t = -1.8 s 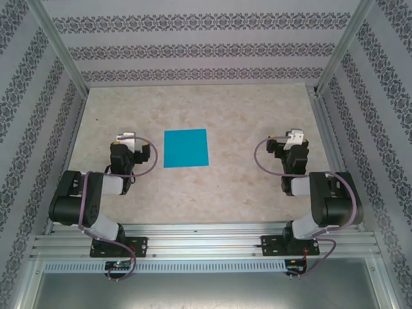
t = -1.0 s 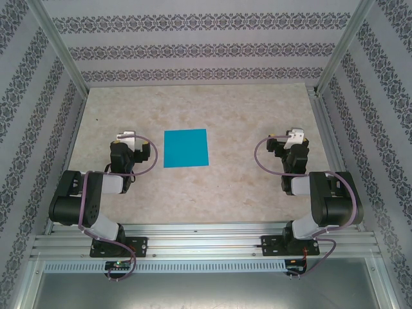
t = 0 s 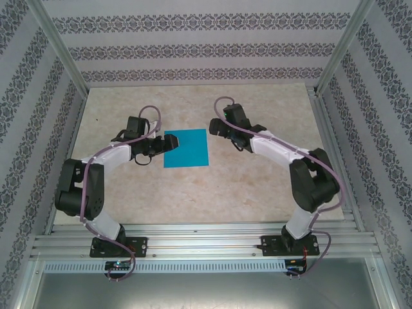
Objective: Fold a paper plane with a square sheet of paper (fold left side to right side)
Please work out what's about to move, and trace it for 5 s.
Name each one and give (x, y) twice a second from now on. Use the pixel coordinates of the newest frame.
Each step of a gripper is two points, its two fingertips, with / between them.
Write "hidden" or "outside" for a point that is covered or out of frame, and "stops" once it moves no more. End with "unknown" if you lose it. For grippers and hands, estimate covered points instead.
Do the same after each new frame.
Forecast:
blue paper sheet: (186, 148) (186, 148) (186, 148) (185, 148) (184, 147) (188, 148) (194, 143) (195, 129) (195, 124) (197, 134) (195, 149)
robot's left gripper: (164, 149)/(177, 144) (171, 159)/(182, 153) (172, 160)/(183, 154) (172, 159)/(184, 154) (172, 158)/(184, 153) (161, 141)/(175, 136) (142, 139)/(154, 131) (155, 133)/(162, 128) (176, 123)/(179, 123) (179, 126)/(179, 126) (176, 160)/(177, 159)
robot's right gripper: (215, 125)/(233, 129) (195, 129)/(212, 132) (189, 137)/(206, 139) (187, 140)/(200, 142) (188, 143)/(196, 144) (193, 148)/(197, 148) (200, 138)/(203, 139) (201, 124)/(203, 125) (205, 120)/(206, 120) (208, 124)/(212, 125) (227, 141)/(239, 144)

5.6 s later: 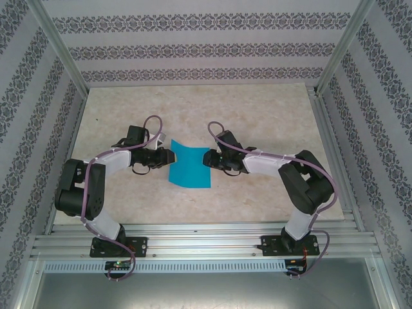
blue paper sheet: (190, 166) (193, 166) (196, 167) (196, 166) stops
robot's left gripper: (174, 162)/(177, 160) (176, 160)/(182, 157) (183, 158)/(189, 155) (185, 158)/(192, 155) (188, 159)/(195, 156) (189, 160)/(196, 158) (189, 159)/(196, 156) (180, 161)/(190, 157) (182, 170)/(193, 167) stops
robot's right gripper: (205, 161)/(210, 163) (204, 165)/(209, 166) (203, 162)/(209, 164) (206, 156)/(212, 159) (197, 143)/(203, 149) (190, 146)/(195, 151) (194, 150)/(194, 150) (201, 152)/(201, 152) (205, 153)/(205, 154) (208, 151)/(213, 154) (216, 150)/(222, 153)

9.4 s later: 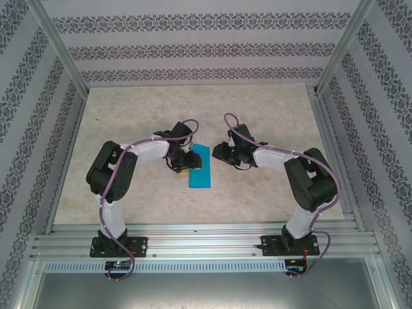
robot's left gripper: (188, 171)/(199, 168) (188, 171)/(199, 168) (188, 171)/(198, 168) (188, 171)/(198, 168) (179, 163)/(189, 159) (194, 159)/(198, 157) (192, 165)/(196, 163) (189, 169)/(192, 168) stops
robot's right gripper: (214, 155)/(219, 158) (207, 160)/(209, 161) (205, 161)/(206, 162) (206, 167)/(207, 167) (206, 167)/(208, 167) (206, 167)/(207, 167) (205, 166)/(207, 167) (205, 167)/(207, 167) (201, 159)/(203, 160) (195, 156)/(197, 157) (197, 159)/(199, 159)

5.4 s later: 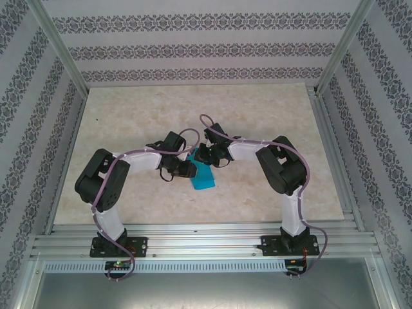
robot's left gripper: (190, 175)/(195, 175) (192, 182)/(198, 183) (186, 164)/(189, 163) (192, 170)/(195, 169) (192, 171)/(195, 170) (192, 171)/(195, 171) (192, 172)/(195, 171) (192, 170)/(198, 169) (194, 165)/(200, 163) (197, 158)/(202, 156) (193, 154)/(199, 152)
robot's right gripper: (196, 160)/(198, 161) (196, 160)/(198, 161) (196, 160)/(198, 161) (196, 160)/(198, 161) (195, 159)/(198, 160) (202, 157)/(204, 158) (203, 175)/(206, 176) stops

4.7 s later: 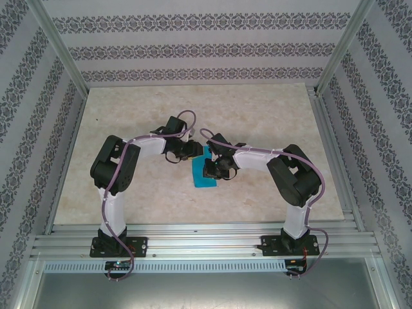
robot's left gripper: (197, 156)/(202, 154) (193, 154)/(198, 151) (192, 147)/(198, 144) (186, 142)/(191, 140) (198, 157)/(203, 156) stops
robot's right gripper: (206, 177)/(208, 178) (206, 177)/(208, 178) (206, 177)/(208, 178) (205, 177)/(207, 178) (205, 177)/(207, 177) (202, 174)/(205, 174) (190, 174)/(192, 174) (192, 176)/(194, 175) (193, 179)/(195, 179) (194, 183)/(196, 183) (201, 185)/(204, 185)

